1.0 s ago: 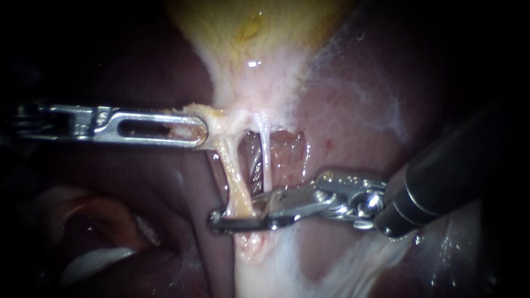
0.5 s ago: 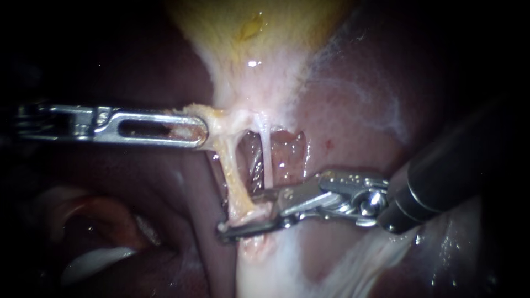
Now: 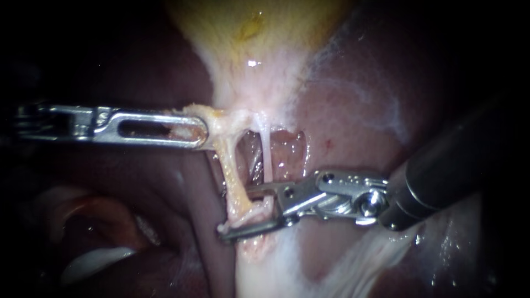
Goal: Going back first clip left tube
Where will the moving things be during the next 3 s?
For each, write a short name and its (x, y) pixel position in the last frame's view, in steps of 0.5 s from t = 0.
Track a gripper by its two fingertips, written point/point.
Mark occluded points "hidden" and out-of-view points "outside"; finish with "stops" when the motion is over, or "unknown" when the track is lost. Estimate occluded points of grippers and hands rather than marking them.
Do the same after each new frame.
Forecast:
yellowish tube (cystic duct): (232, 170) (231, 170) (231, 170) (230, 170) (238, 170) (245, 171) (251, 171)
left gripper: (208, 133)/(205, 127) (208, 134)/(205, 127) (208, 134)/(205, 127) (209, 134)/(205, 127) (223, 135)/(220, 128) (238, 136)/(234, 129) (249, 137)/(245, 130)
right gripper: (224, 195)/(221, 238) (249, 181)/(248, 225) (274, 166)/(276, 213) (299, 151)/(303, 201) (308, 149)/(311, 199) (318, 146)/(320, 197) (325, 143)/(326, 195)

